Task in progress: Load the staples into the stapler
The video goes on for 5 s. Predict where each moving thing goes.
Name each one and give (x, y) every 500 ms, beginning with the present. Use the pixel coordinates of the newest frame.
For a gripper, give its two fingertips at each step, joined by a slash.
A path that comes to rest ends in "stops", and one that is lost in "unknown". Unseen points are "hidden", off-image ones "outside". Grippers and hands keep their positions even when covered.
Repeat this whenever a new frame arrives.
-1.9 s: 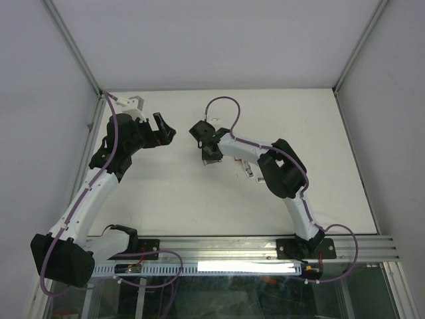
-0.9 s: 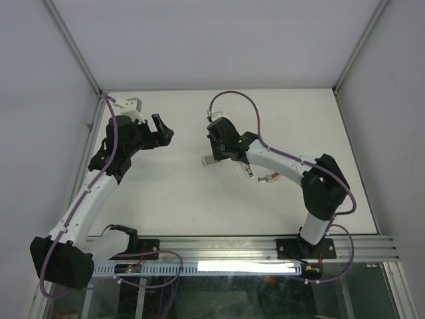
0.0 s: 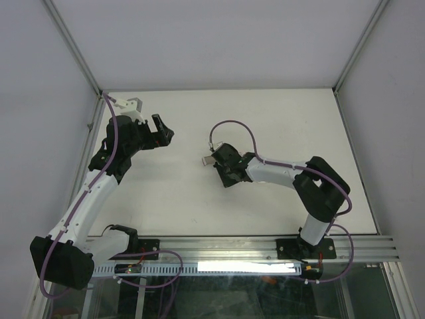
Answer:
robot's left gripper: (151, 135)/(173, 132) (151, 135)/(173, 132) (151, 135)/(173, 132) (151, 135)/(173, 132) (151, 135)/(173, 132) (151, 135)/(173, 132) (172, 140)/(192, 141) (239, 165)/(254, 178) (271, 161)/(282, 178) (276, 168)/(283, 181) (278, 170)/(282, 177)
robot's right gripper: (225, 183)/(227, 182) (223, 182)/(227, 180) (225, 182)/(228, 181) (227, 184)/(230, 183) (225, 184)/(229, 183) (226, 182)/(227, 182) (232, 164)/(233, 164) (278, 142)/(279, 142) (291, 144)/(292, 145) stops

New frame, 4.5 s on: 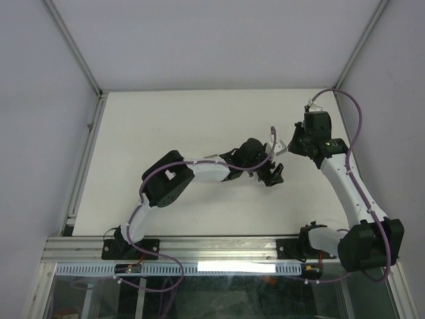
pink mini stapler: (270, 177) (269, 177) (254, 181) (227, 168) stops
robot's left gripper: (275, 167)/(284, 181) (278, 170)/(282, 177) (270, 173)/(273, 176) (231, 156)/(235, 157) (219, 156)/(223, 155) (215, 160)/(227, 156) (198, 147)/(220, 140) (166, 124)/(187, 120) (150, 131)/(170, 125) (142, 128)/(164, 121) (142, 128)/(164, 121)
robot's right gripper: (290, 146)/(292, 147) (291, 148)/(292, 148) (289, 148)/(291, 148) (280, 152)/(282, 153) (265, 157)/(266, 157) (263, 157)/(264, 157) (249, 157)/(250, 156) (224, 166)/(225, 165) stops

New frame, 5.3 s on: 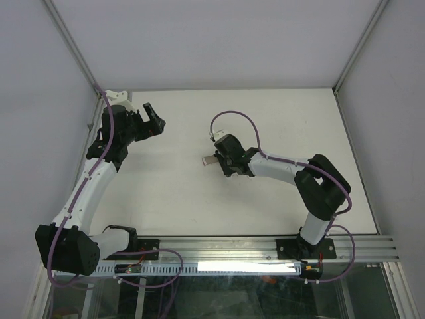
robot's left gripper: (142, 128)/(164, 122) (142, 128)/(164, 122) (143, 128)/(164, 122) (142, 128)/(164, 122) (142, 128)/(164, 122) (143, 128)/(164, 122) (143, 129)/(164, 122) (143, 129)/(164, 122) (143, 129)/(164, 122) (143, 129)/(164, 123) (172, 135)/(192, 132)
robot's right gripper: (225, 168)/(226, 168) (225, 168)/(226, 167) (225, 168)/(226, 167) (225, 168)/(226, 167) (225, 169)/(228, 167) (223, 170)/(229, 167) (227, 164)/(228, 164) (227, 167)/(227, 167) (227, 169)/(227, 169) (227, 169)/(227, 169) (226, 160)/(231, 158)

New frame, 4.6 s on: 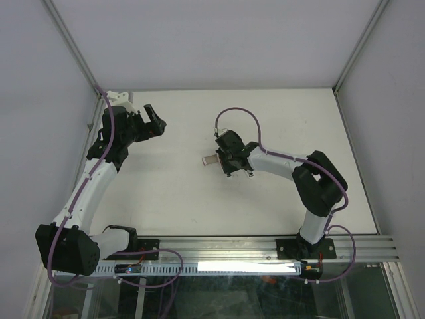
pink mini stapler: (224, 166) (224, 166) (224, 166) (224, 166) (224, 166) (225, 166) (226, 168) (227, 170) hidden hidden (222, 181)
robot's left gripper: (144, 129)/(165, 123) (184, 138)/(202, 136) (209, 147)/(224, 145) (220, 151)/(235, 151) (223, 155)/(238, 158) (225, 156)/(241, 160) (223, 163)/(240, 168) (196, 147)/(213, 144) (186, 153)/(202, 148) (185, 154)/(201, 149) (188, 167)/(202, 160)
robot's right gripper: (227, 169)/(227, 169) (231, 157)/(237, 155) (239, 178)/(247, 178) (234, 180)/(240, 179) (233, 183)/(238, 183) (233, 183)/(237, 183) (235, 184)/(239, 184) (226, 172)/(237, 170) (221, 176)/(230, 172) (222, 176)/(226, 174) (222, 188)/(225, 186)

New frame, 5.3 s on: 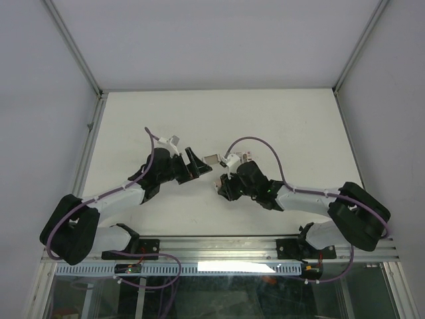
pink mini stapler: (218, 186) (215, 182) (215, 181) (215, 180) (215, 179) (216, 178) (216, 178) (215, 177) (214, 178) (209, 198) (216, 222)
robot's left gripper: (198, 174)/(211, 168) (211, 177)/(219, 172) (213, 177)/(219, 172) stops
robot's right gripper: (218, 191)/(221, 189) (214, 187)/(217, 184) (214, 185)/(217, 182) (214, 184)/(217, 180) (210, 185)/(222, 176) (214, 186)/(221, 179) (213, 187)/(215, 186) (209, 188)/(213, 184) stops

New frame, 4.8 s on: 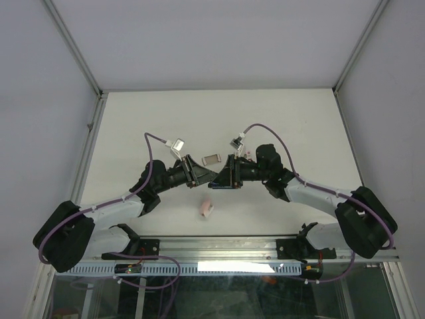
pink mini stapler: (207, 209) (228, 237) (228, 237) (228, 237) (230, 228) (230, 210) (228, 191) (226, 191) (214, 181) (182, 157) (168, 160)
robot's left gripper: (217, 175)/(218, 174) (207, 180)/(214, 178) (218, 217)/(227, 234) (222, 225)/(229, 247) (228, 232)/(229, 238) (229, 195)/(233, 199) (230, 190)/(232, 192) (229, 185)/(231, 187) (227, 184)/(229, 186) (181, 158)/(186, 156) (155, 161)/(165, 158)
robot's right gripper: (208, 185)/(212, 186) (212, 185)/(216, 185) (230, 180)/(240, 176) (234, 177)/(245, 173) (237, 176)/(247, 174) (237, 175)/(247, 172) (233, 177)/(238, 175) (228, 184)/(228, 183) (227, 181)/(227, 181) (237, 157)/(251, 156) (247, 160)/(265, 159)

